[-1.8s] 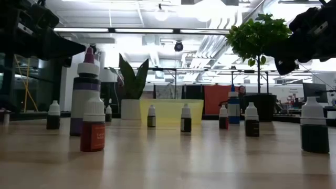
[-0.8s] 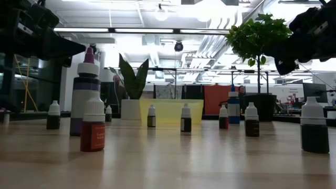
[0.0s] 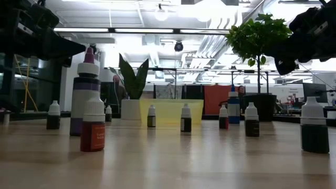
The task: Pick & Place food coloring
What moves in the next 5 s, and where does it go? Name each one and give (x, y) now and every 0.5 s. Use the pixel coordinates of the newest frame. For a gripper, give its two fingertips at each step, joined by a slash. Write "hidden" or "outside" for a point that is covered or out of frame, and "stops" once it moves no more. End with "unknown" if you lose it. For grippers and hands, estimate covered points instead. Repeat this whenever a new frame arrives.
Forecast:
robot's left gripper: (85, 54)/(85, 54) (87, 54)/(87, 54) (85, 51)/(85, 51) (81, 25)/(80, 24) (90, 46)/(86, 40) (98, 62)/(90, 57) (96, 71)/(82, 69) (100, 86)/(87, 86) (99, 88)/(88, 86) (97, 89)/(90, 88) (99, 84)/(94, 84)

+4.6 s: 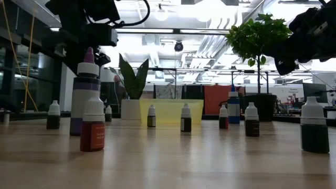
large dark food coloring bottle: hidden (104, 82) (131, 57) (169, 63) (182, 80) (185, 93) (184, 99) (183, 106) (185, 106) stops
robot's left gripper: (97, 89)/(91, 88) (103, 77)/(99, 76) (132, 42)/(133, 39) (169, 54)/(173, 52) (184, 73)/(189, 72) (182, 81)/(187, 81) (180, 90)/(184, 90) (180, 95)/(185, 95) (182, 98)/(186, 98) (181, 98)/(189, 98) (180, 89)/(188, 89)

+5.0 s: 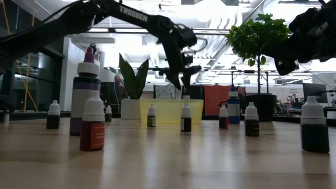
large purple food coloring bottle: (86, 95) (86, 95) (86, 95) (86, 95) (86, 95) (86, 95) (86, 95) (86, 95) (87, 95) (107, 72) (130, 63)
robot's left gripper: (180, 89)/(188, 89) (185, 50)/(191, 49) (161, 26)/(159, 20) (136, 14)/(131, 3) (100, 45)/(87, 33) (95, 61)/(75, 53) (97, 70)/(76, 62) (101, 77)/(80, 70) (99, 77)/(85, 72) (108, 63)/(103, 59) (149, 35)/(152, 32)

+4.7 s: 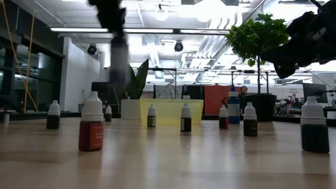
large purple food coloring bottle: (119, 57) (138, 68) (156, 78) (175, 89) (176, 100) (176, 107) stops
robot's left gripper: (126, 42)/(126, 38) (161, 39)/(165, 36) (173, 54)/(175, 53) (176, 78)/(177, 78) (179, 86)/(180, 87) (178, 94)/(179, 94) (178, 95)/(180, 95) (177, 94)/(179, 95) (176, 88)/(178, 89) (197, 63)/(199, 63) (229, 70)/(230, 68)

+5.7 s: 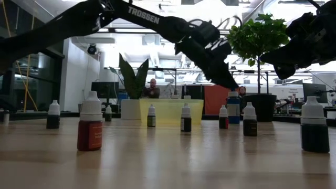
large blue food coloring bottle: (233, 106) (233, 106) (233, 106) (233, 106) (233, 106) (226, 84) (209, 74) (193, 81) (180, 90) (183, 101) (188, 106)
robot's left gripper: (235, 89)/(238, 88) (231, 94)/(236, 94) (231, 94)/(235, 94) (231, 97)/(236, 97) (232, 96)/(233, 95) (225, 75)/(227, 74) (209, 66)/(210, 65) (195, 73)/(195, 72) (180, 85)/(182, 84) (185, 93)/(187, 93) (187, 94)/(189, 94)

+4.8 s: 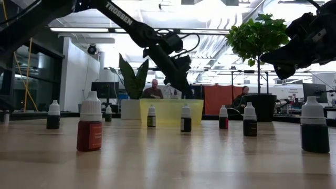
robot's left gripper: (190, 93)/(191, 93) (188, 96)/(190, 96) (189, 98)/(192, 98) (187, 92)/(191, 92) (190, 65)/(194, 64) (203, 25)/(204, 20) outside (270, 0)/outside outside outside outside

